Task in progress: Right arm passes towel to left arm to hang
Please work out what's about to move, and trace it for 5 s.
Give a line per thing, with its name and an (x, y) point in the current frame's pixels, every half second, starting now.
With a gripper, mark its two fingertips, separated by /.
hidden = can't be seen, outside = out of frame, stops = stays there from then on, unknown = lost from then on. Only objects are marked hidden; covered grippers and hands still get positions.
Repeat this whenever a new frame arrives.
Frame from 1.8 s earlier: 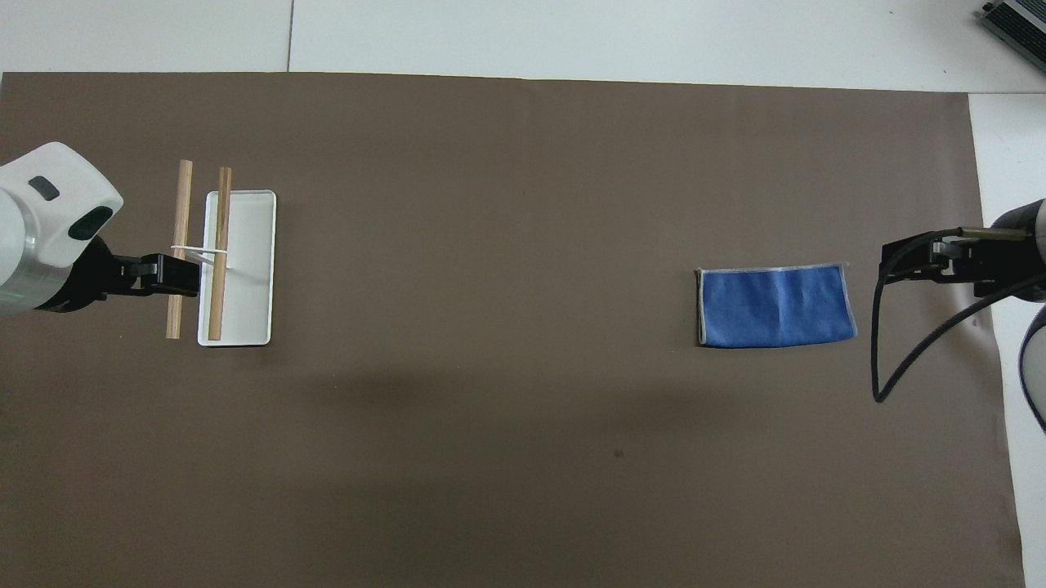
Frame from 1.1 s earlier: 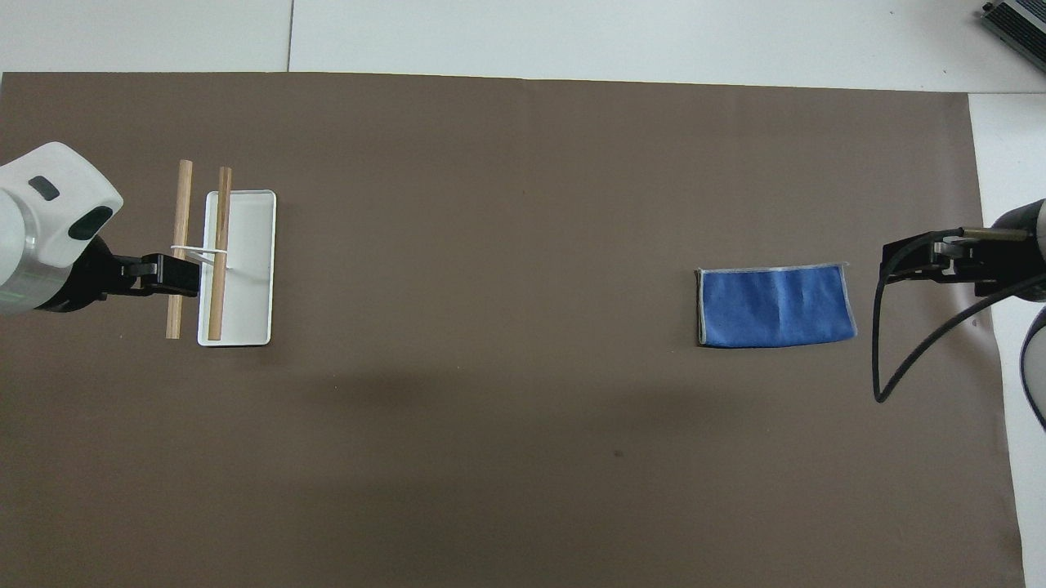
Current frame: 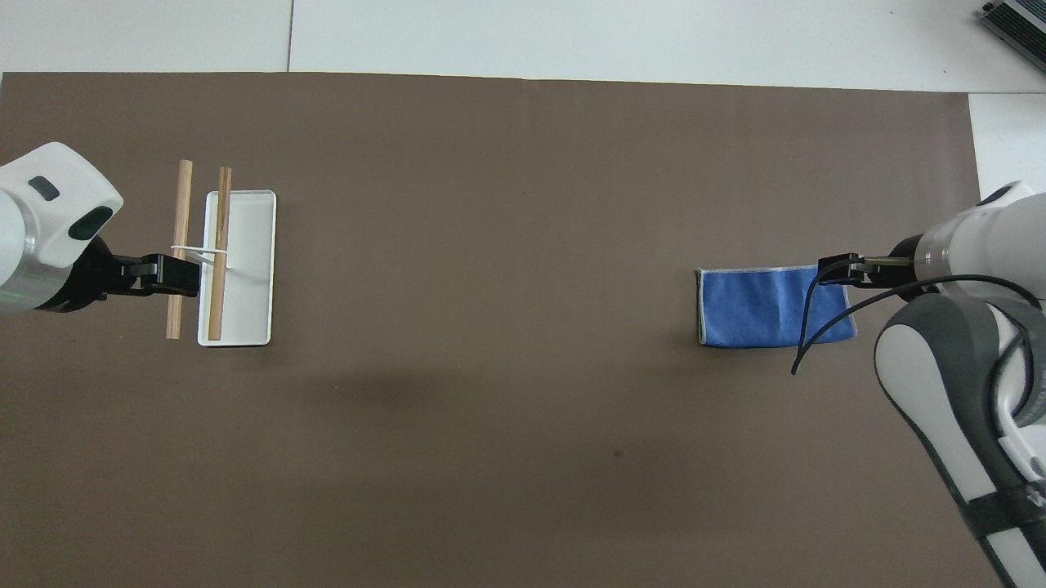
blue towel: (775, 305) (775, 305) (775, 305) (774, 305) (759, 300) (700, 290) (601, 273) (507, 255) (447, 235) (419, 220) (407, 227)
robot's left gripper: (188, 285)/(102, 288) (188, 285)/(102, 288) (188, 285)/(102, 288) (188, 285)/(102, 288) (188, 285)/(102, 288) (188, 285)/(102, 288) (188, 285)/(102, 288) (189, 285)/(103, 288) (223, 280)/(146, 294) (275, 241)/(224, 291) (343, 219)/(322, 288)
robot's right gripper: (889, 285)/(821, 277) (844, 275)/(784, 270) (796, 276)/(741, 275) (783, 282)/(740, 283) (752, 279)/(749, 279) (697, 262)/(695, 261) (625, 235)/(623, 234) (530, 232)/(529, 230) (480, 201)/(479, 198) (455, 184)/(454, 182) (441, 196)/(440, 193)

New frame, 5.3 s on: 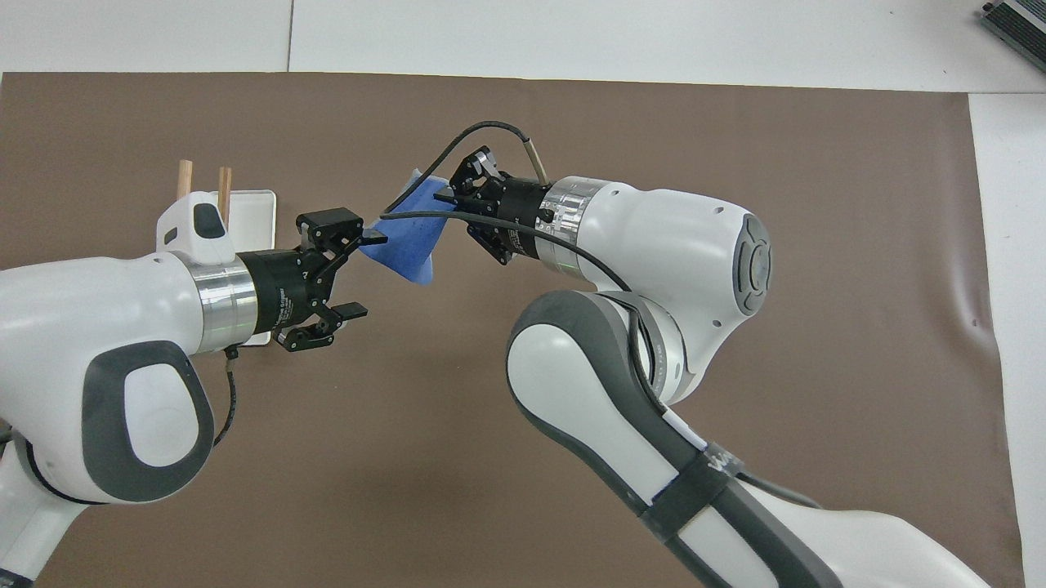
blue towel: (407, 227) (412, 228) (418, 224) (418, 224) (422, 230) (429, 240) (395, 256) (348, 229) (257, 224) (206, 224) (198, 225)
robot's left gripper: (379, 236)/(361, 303) (397, 231)/(389, 299) (387, 203)/(391, 273) (395, 213)/(397, 251) (398, 231)/(398, 232) (397, 230)/(397, 232) (386, 225)/(386, 227) (319, 203)/(319, 204) (206, 189)/(206, 190) (139, 187)/(139, 189) (129, 187)/(129, 189)
robot's right gripper: (441, 197)/(440, 194) (441, 197)/(440, 194) (446, 192)/(445, 190) (445, 192)/(444, 189) (445, 192)/(444, 189) (451, 206)/(441, 178) (520, 234)/(499, 167) (614, 259)/(576, 203) (741, 271)/(683, 235) (817, 253)/(748, 232) (856, 243)/(782, 225)

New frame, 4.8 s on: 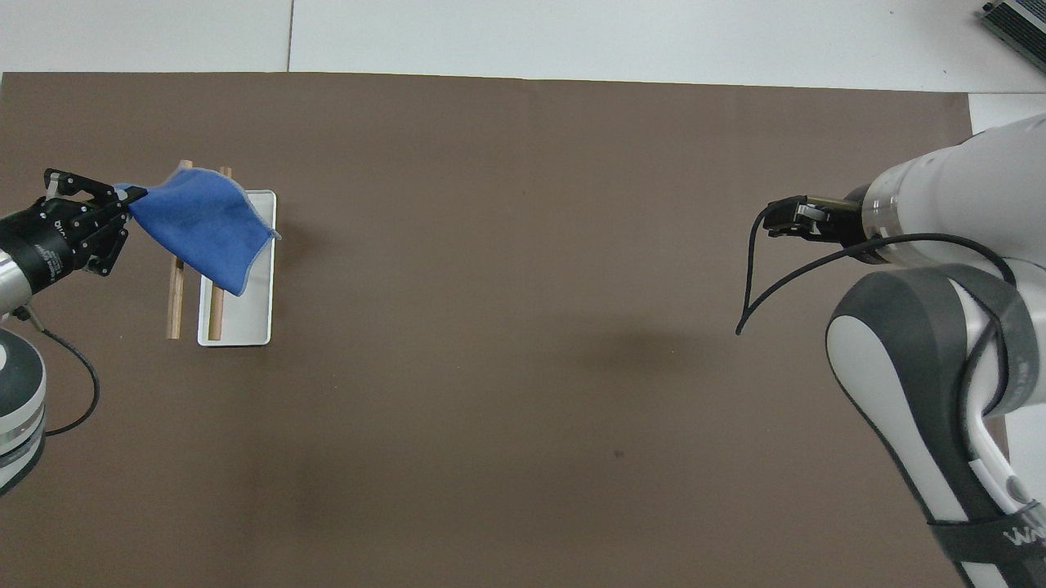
robot's left gripper: (134, 188)/(134, 190) (96, 193)/(97, 195) (116, 224)/(116, 226) (133, 244)/(133, 245) (154, 251)/(154, 253) (147, 241)/(148, 269) (144, 248)/(140, 275) (130, 265)/(120, 287) (132, 269)/(114, 283) (116, 273)/(92, 281) (83, 254)/(51, 260)
robot's right gripper: (846, 249)/(773, 230) (877, 230)/(800, 213) (933, 223)/(850, 206) (953, 233)/(865, 216) (973, 275)/(884, 257) (973, 284)/(885, 266) (974, 285)/(886, 267) (964, 283)/(878, 271) stops

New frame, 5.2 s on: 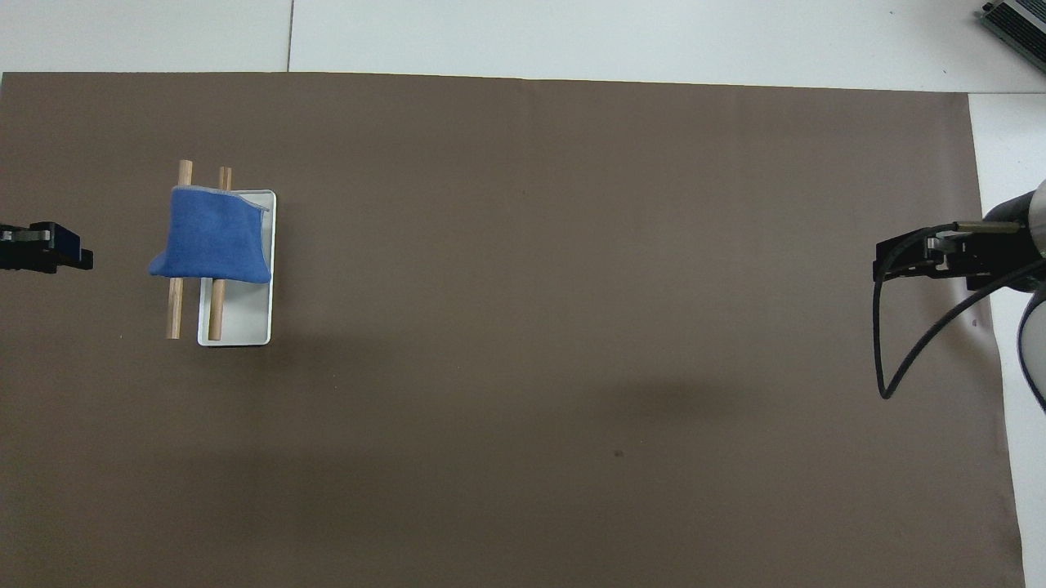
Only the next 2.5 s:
robot's left gripper: (82, 258)/(46, 262) (143, 255)/(106, 257) (153, 262)/(115, 263) (170, 262)/(90, 263) (156, 257)/(72, 258) (111, 256)/(18, 255)

